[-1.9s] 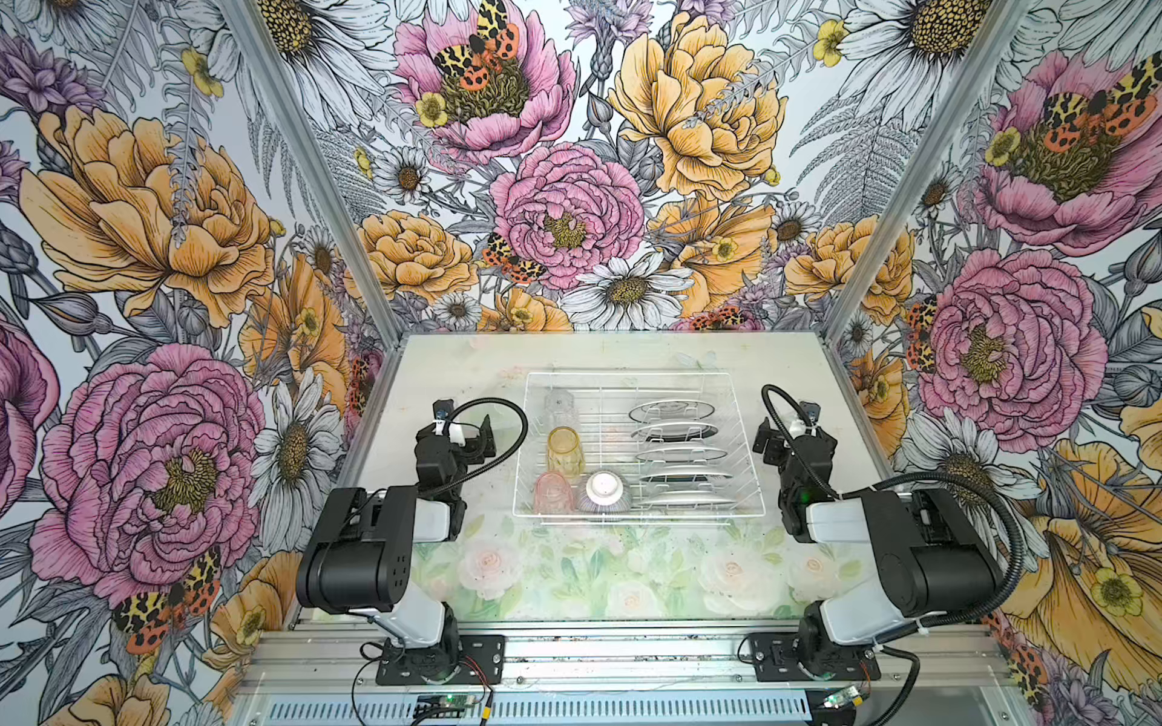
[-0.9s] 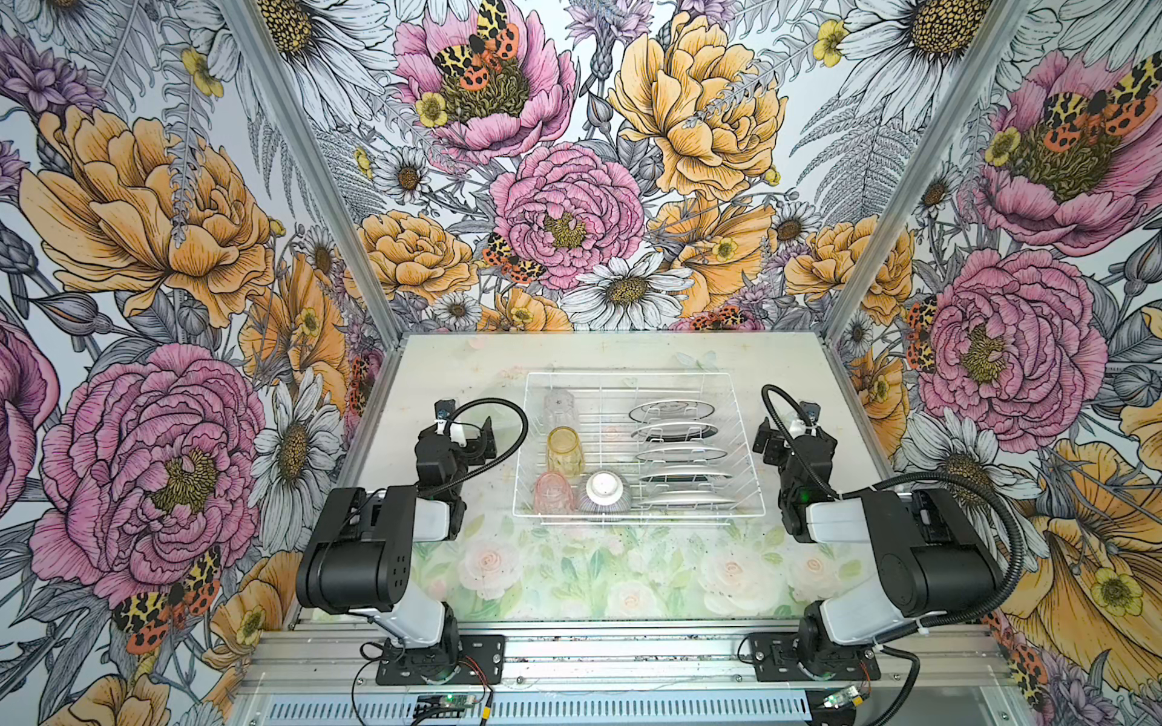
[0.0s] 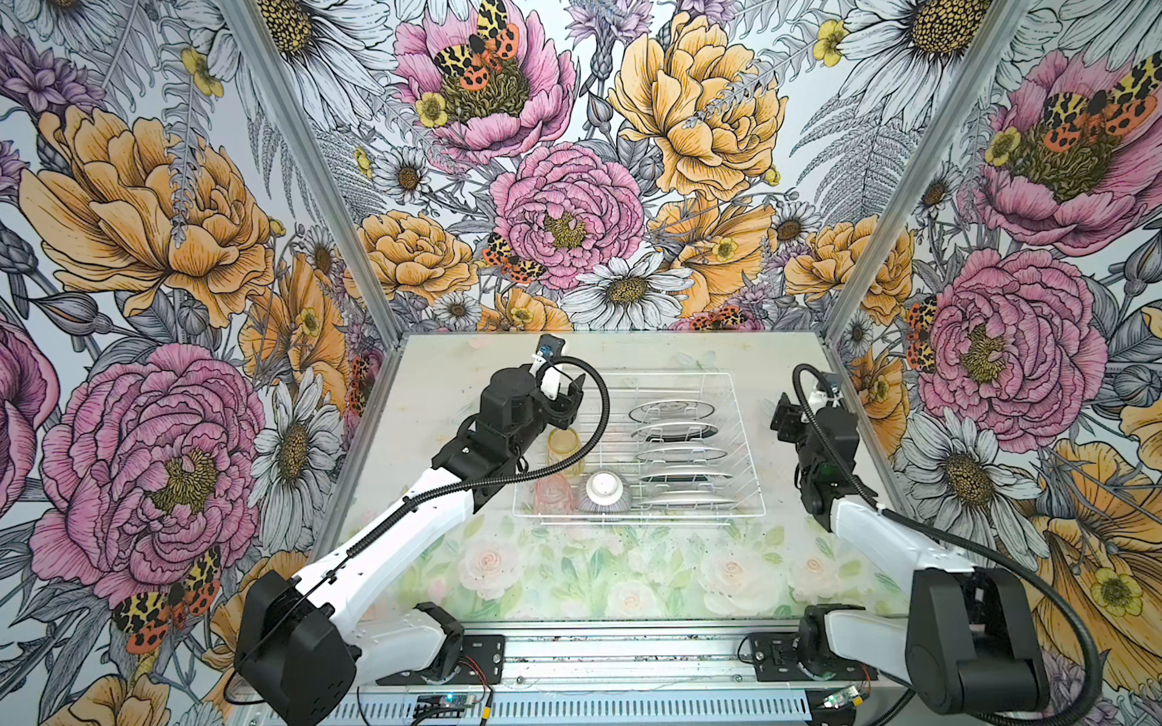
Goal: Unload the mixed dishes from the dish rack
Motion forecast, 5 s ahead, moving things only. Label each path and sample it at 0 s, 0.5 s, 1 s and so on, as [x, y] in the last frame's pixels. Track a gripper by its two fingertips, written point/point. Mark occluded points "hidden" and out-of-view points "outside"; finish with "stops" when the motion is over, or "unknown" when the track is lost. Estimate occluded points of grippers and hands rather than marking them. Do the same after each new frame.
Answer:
robot's left gripper: [552, 364]/[582, 377] [624, 367]/[642, 385] [647, 381]/[660, 401] [652, 390]/[661, 411] [657, 391]/[664, 409] [656, 387]/[661, 401] [657, 390]/[660, 399] [659, 386]/[661, 391] [662, 388]/[663, 390] [661, 389]/[661, 391] [656, 375]/[657, 376]
robot's right gripper: [785, 395]/[826, 402] [756, 390]/[789, 394] [740, 403]/[771, 407] [743, 402]/[774, 405] [747, 399]/[779, 401] [749, 399]/[781, 402] [747, 404]/[780, 406] [747, 408]/[779, 410] stops

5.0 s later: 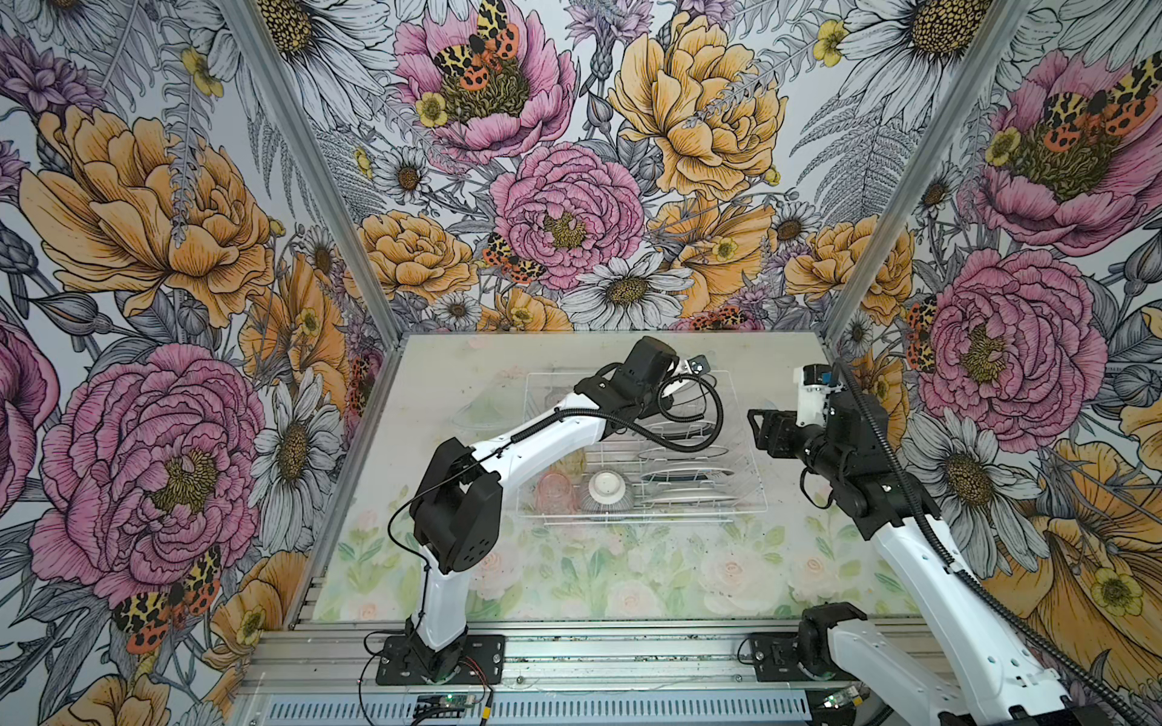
white plate with thin dark rim: [674, 397] [668, 336] [672, 338] [684, 346] [698, 354] [712, 363] [765, 353] [803, 394] [788, 430] [772, 432] [772, 434]
robot's left gripper: [657, 375]/[657, 376] [634, 324]/[636, 326] [631, 339]/[633, 339] [646, 356]/[647, 356] [661, 362]/[662, 362] [672, 371]/[673, 371] [670, 378]/[680, 380] [599, 391]/[615, 395] [578, 391]/[596, 394] stops
robot's right gripper: [750, 413]/[783, 415] [749, 414]/[778, 415] [726, 406]/[742, 403] [724, 398]/[733, 400] [731, 378]/[734, 380] [733, 373]/[733, 373] [768, 366]/[768, 367] [835, 399]/[837, 401] [802, 439]/[804, 442] [786, 440]/[788, 443] [785, 440]/[792, 451]

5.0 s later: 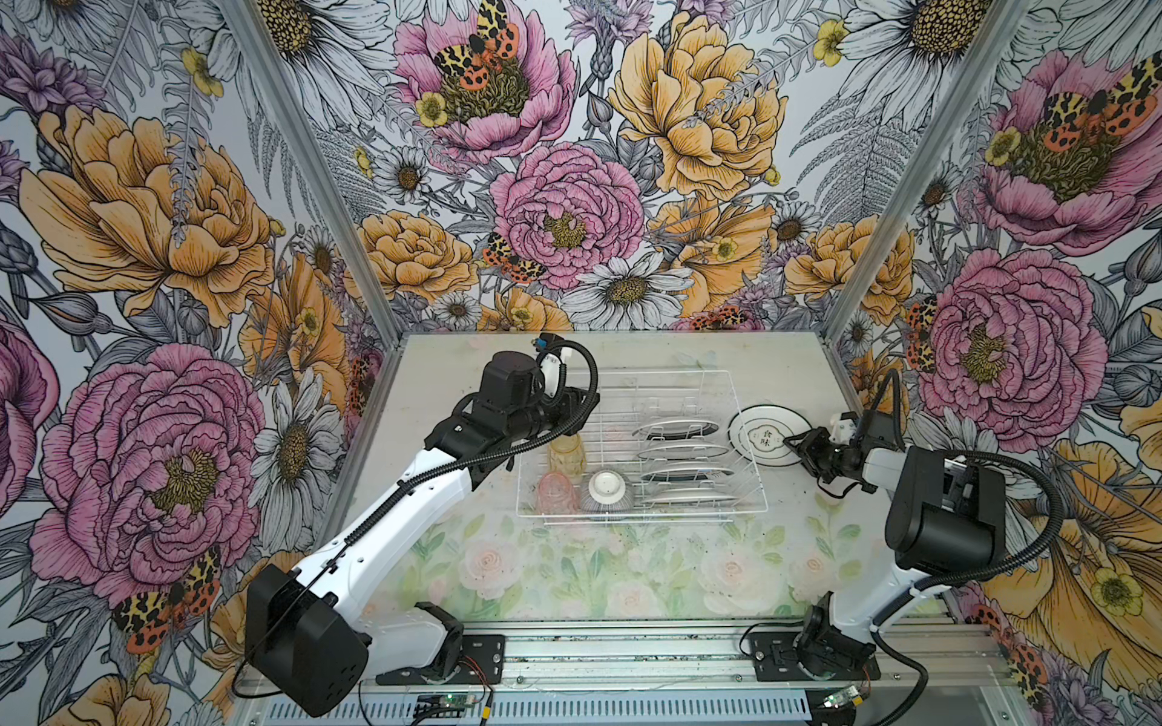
robot's left gripper: [581, 395]/[598, 398] [580, 397]/[598, 401] [580, 399]/[598, 403] [584, 405]/[602, 411] [641, 406]/[656, 421] [660, 410]/[671, 430] [665, 414]/[673, 433] [667, 411]/[673, 424] [669, 412]/[673, 422] [673, 408]/[675, 413] [672, 409]/[673, 412]
robot's right gripper: [785, 440]/[792, 451] [788, 444]/[800, 459] [794, 447]/[808, 462] [809, 442]/[827, 460] [805, 418]/[826, 432] stops

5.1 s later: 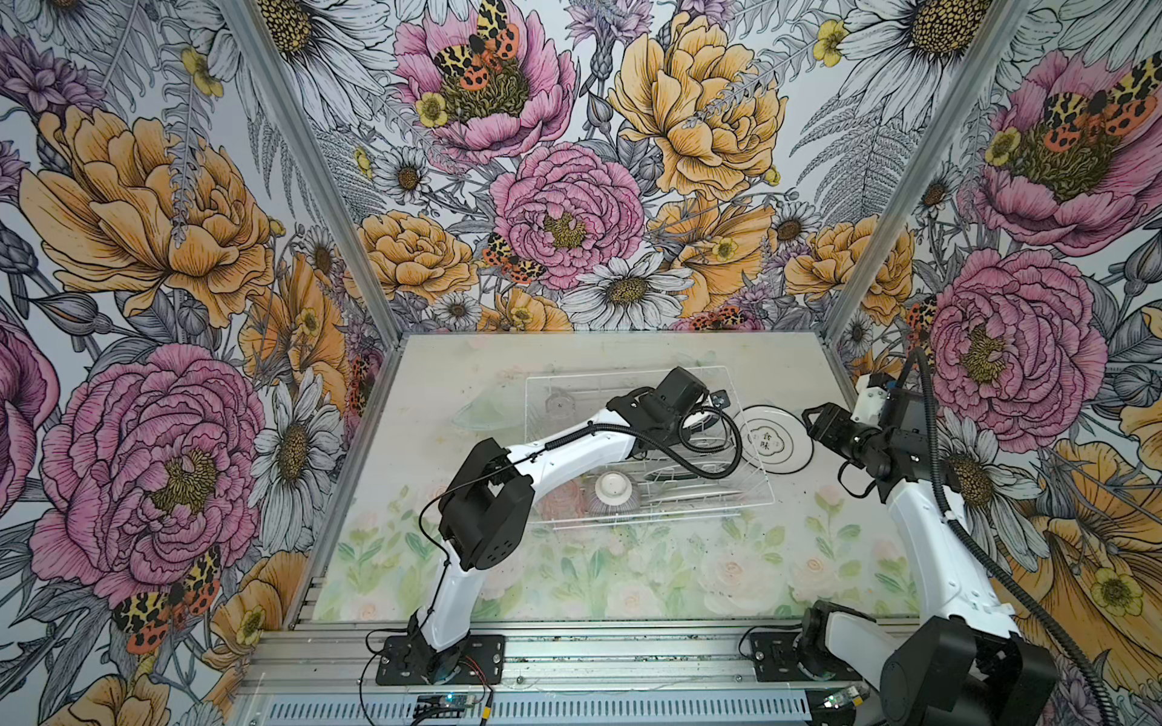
white plate with green and red rim: [683, 428] [679, 421] [675, 401] [672, 365] [671, 345] [692, 348] [708, 361] [711, 365] [736, 356] [781, 360] [791, 403]
robot's left gripper: [672, 409]/[673, 412] [668, 404]/[669, 406] [661, 383]/[663, 385] [647, 355]/[649, 357] [635, 344]/[637, 345] [655, 346]/[656, 347] [673, 359]/[674, 360] [677, 360]/[678, 360] [678, 362]/[686, 365] [602, 379]/[615, 384] [578, 386]/[593, 389]
robot's right gripper: [805, 413]/[827, 426] [804, 413]/[826, 426] [802, 411]/[823, 424] [791, 407]/[810, 417] [767, 389]/[776, 394] [748, 380]/[750, 382] [738, 371]/[740, 373] [736, 371]/[737, 371] [739, 366]/[740, 366] [838, 375]/[839, 376] [823, 429]/[825, 431]

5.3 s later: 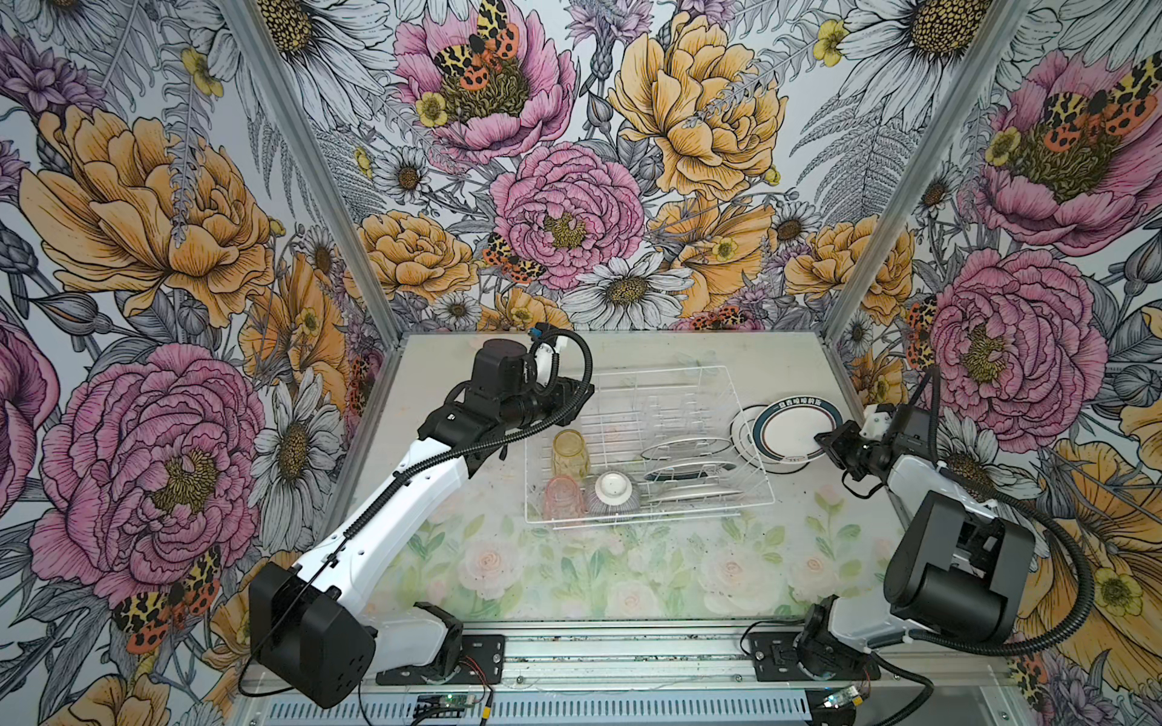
white plate with green and red rim: [797, 428] [791, 435] [787, 437] [785, 441] [782, 443] [779, 441] stops
robot's left gripper: [578, 386]/[593, 390] [578, 386]/[593, 390] [578, 386]/[593, 390] [578, 387]/[593, 391] [574, 388]/[589, 392] [571, 390]/[586, 393] [569, 392]/[584, 395] [565, 395]/[582, 399] [609, 408]/[625, 416] [654, 413]/[668, 427] [670, 426]/[682, 445]
robot's right gripper: [817, 437]/[819, 439] [811, 441]/[812, 443] [806, 441]/[809, 445] [801, 440]/[811, 453] [799, 454]/[813, 468] [793, 449]/[814, 467] [783, 442]/[809, 462] [780, 441]/[808, 462] [798, 429]/[827, 451] [775, 407]/[806, 422] [758, 407]/[789, 417]

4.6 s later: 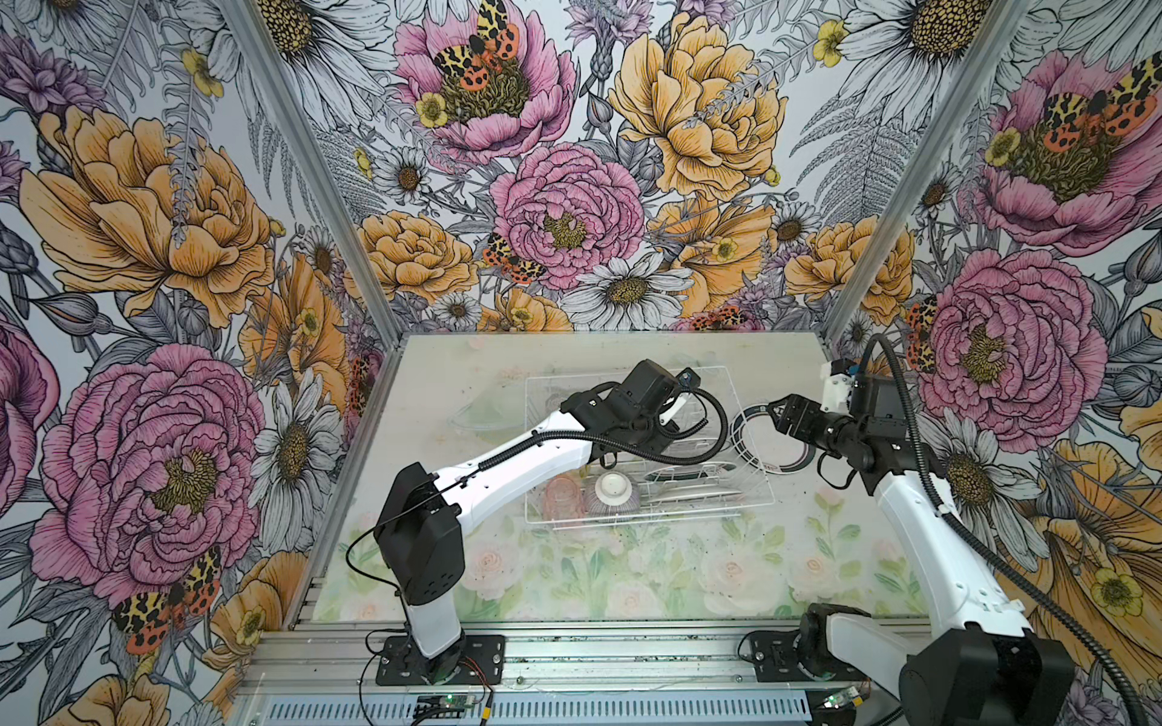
white plate: [688, 448] [688, 448] [688, 448] [688, 448] [688, 448] [688, 448] [688, 448] [689, 447] [690, 446] [686, 428] [683, 410]
robot's left gripper: [657, 417]/[671, 431] [671, 427]/[682, 447] [676, 424]/[686, 443] [673, 417]/[682, 433] [677, 425]/[683, 437] [680, 421]/[685, 429] [680, 425]/[682, 430] [680, 425]/[681, 429] [679, 424]/[680, 427] [680, 414]/[682, 417] [673, 392]/[675, 395]

